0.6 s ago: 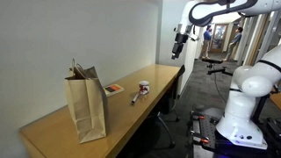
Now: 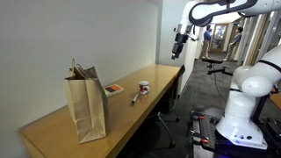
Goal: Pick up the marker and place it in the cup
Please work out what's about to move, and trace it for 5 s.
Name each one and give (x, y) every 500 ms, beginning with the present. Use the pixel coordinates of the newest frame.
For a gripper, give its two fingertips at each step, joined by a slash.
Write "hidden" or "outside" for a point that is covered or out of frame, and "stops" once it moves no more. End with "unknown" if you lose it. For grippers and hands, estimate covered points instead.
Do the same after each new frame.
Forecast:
marker with black cap: (136, 98) (136, 98) (136, 98) (136, 98) (136, 98) (136, 98) (136, 98) (135, 98) (134, 97) (131, 90) (140, 75)
gripper: (176, 58)/(173, 59) (176, 58)/(173, 59) (169, 59)/(163, 60) (150, 72)/(139, 72) (140, 85)/(129, 85) (136, 93)/(125, 92) (137, 96)/(126, 95) (138, 101)/(129, 100) (137, 102)/(133, 101) (131, 95)/(129, 94) (139, 78)/(137, 77)

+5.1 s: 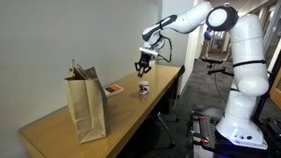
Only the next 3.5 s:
marker with black cap: (141, 73) (141, 76) (142, 79) (142, 82) (143, 84) (143, 85) stops
gripper: (141, 77)/(138, 77) (143, 78)/(141, 77) (143, 80)/(140, 79) (142, 81)/(140, 80) (144, 80)/(139, 79) (144, 72)/(134, 70) (143, 66)/(133, 65) (146, 65)/(136, 65)

